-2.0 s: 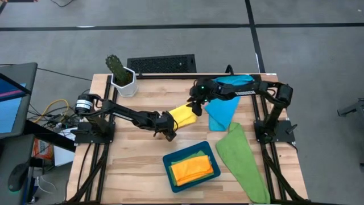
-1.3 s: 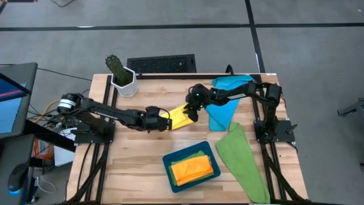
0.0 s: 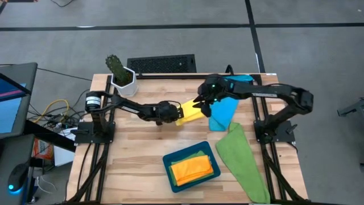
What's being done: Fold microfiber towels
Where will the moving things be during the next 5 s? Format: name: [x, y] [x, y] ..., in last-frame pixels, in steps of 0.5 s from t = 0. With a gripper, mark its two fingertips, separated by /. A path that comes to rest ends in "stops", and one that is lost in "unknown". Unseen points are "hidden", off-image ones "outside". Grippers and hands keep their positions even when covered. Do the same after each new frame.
yellow microfiber towel: [189, 112] [201, 114] [202, 132] [203, 149] [201, 159] [198, 165] [191, 165] stops
robot's left gripper: [176, 118]/[176, 118] [196, 115]/[196, 115] [198, 137]/[198, 137] [197, 151]/[197, 151] [195, 169]/[195, 169] [188, 172]/[188, 172] [177, 172]/[177, 172] [175, 170]/[181, 170] [172, 166]/[179, 167] [182, 164]/[188, 165] [182, 179]/[183, 179]
robot's right gripper: [193, 107]/[193, 101] [210, 100]/[211, 95] [224, 101]/[225, 95] [225, 116]/[225, 110] [222, 126]/[222, 120] [218, 136]/[217, 129] [212, 146]/[211, 139] [202, 156]/[201, 149] [201, 165]/[200, 158] stops

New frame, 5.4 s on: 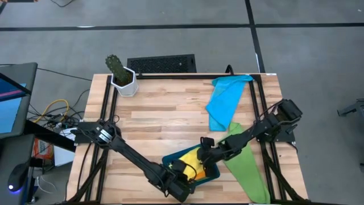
blue microfiber towel: [226, 101] [226, 101] [226, 101] [226, 101] [226, 101] [226, 101] [226, 102] [221, 102] [210, 104] [196, 108] [194, 109]
robot's left gripper: [186, 178]/[186, 178] [184, 163]/[188, 166] [199, 109]/[204, 115] [203, 100]/[207, 104] [205, 103]/[209, 108] [205, 105]/[208, 108] [206, 110]/[206, 110] [202, 105]/[202, 105] [192, 101]/[192, 101] [178, 102]/[178, 102] [178, 102]/[178, 102]
robot's right gripper: [200, 164]/[200, 157] [208, 149]/[209, 143] [226, 117]/[229, 113] [235, 99]/[238, 96] [234, 99]/[237, 96] [234, 98]/[237, 96] [234, 98]/[237, 95] [230, 100]/[234, 97] [216, 99]/[220, 92] [212, 97]/[215, 91] [212, 99]/[211, 94]

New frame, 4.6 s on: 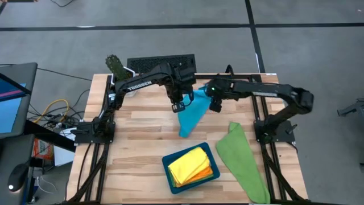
blue microfiber towel: [193, 109] [194, 109] [194, 109] [194, 109] [194, 108] [194, 104] [194, 86] [196, 78] [195, 85] [193, 103] [192, 113]
robot's left gripper: [178, 102]/[178, 102] [178, 102]/[178, 102] [179, 102]/[179, 102] [179, 101]/[179, 101] [179, 101]/[179, 101] [180, 93]/[180, 93] [161, 78]/[161, 78] [162, 67]/[162, 67] [155, 74]/[155, 74] [151, 114]/[151, 114] [155, 111]/[155, 111]
robot's right gripper: [212, 98]/[214, 91] [212, 99]/[210, 94] [208, 102]/[207, 97] [209, 102]/[207, 97] [210, 101]/[209, 97] [212, 86]/[212, 86] [229, 73]/[229, 72] [228, 65]/[229, 65] [229, 73]/[229, 73] [223, 109]/[223, 109] [227, 111]/[227, 111]

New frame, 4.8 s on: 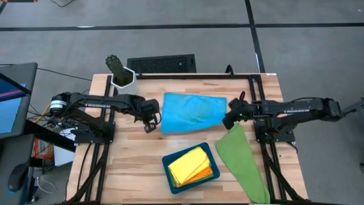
robot's left gripper: [152, 118]/[152, 118] [160, 119]/[160, 119] [169, 132]/[167, 138] [171, 135]/[170, 141] [170, 133]/[168, 140] [171, 135]/[170, 140] [169, 136]/[168, 139] [168, 130]/[167, 138] [167, 133]/[166, 139] [165, 131]/[165, 131] [161, 111]/[161, 111]
robot's right gripper: [225, 115]/[225, 115] [226, 109]/[226, 109] [225, 110]/[226, 110] [225, 110]/[225, 110] [225, 110]/[225, 110] [225, 110]/[225, 110] [225, 110]/[225, 110] [225, 110]/[225, 109] [225, 110]/[225, 110] [225, 109]/[225, 109] [230, 105]/[230, 105]

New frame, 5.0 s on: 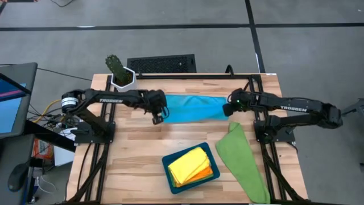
robot's left gripper: [161, 111]/[161, 111] [161, 98]/[161, 98] [163, 96]/[163, 97] [162, 100]/[162, 100] [161, 101]/[162, 104] [170, 98]/[172, 102] [172, 109]/[172, 109] [164, 114]/[164, 114] [164, 114]/[164, 114] [163, 114]/[163, 114] [163, 99]/[163, 99]
robot's right gripper: [230, 105]/[230, 105] [229, 103]/[229, 102] [227, 104]/[227, 103] [226, 103]/[227, 103] [226, 103]/[228, 102] [222, 98]/[228, 96] [223, 114]/[223, 114] [223, 117]/[223, 117] [209, 109]/[209, 109] [203, 118]/[203, 118] [201, 114]/[202, 113]

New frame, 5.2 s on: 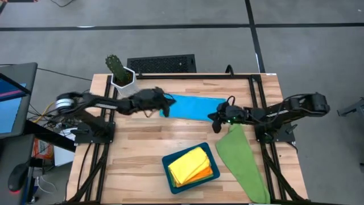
robot's left gripper: [176, 100]/[176, 100] [199, 117]/[199, 117] [197, 120]/[197, 120] [197, 120]/[197, 120] [198, 118]/[198, 118] [200, 121]/[200, 121] [204, 117]/[204, 117] [201, 121]/[201, 121] [201, 114]/[201, 114] [199, 121]/[199, 121] [198, 121]/[198, 121]
robot's right gripper: [207, 116]/[208, 115] [215, 121]/[215, 121] [221, 122]/[222, 121] [224, 124]/[226, 120] [222, 123]/[224, 121] [221, 121]/[222, 119] [222, 122]/[223, 121] [222, 123]/[223, 121] [221, 118]/[222, 117] [221, 119]/[222, 117] [221, 123]/[222, 120]

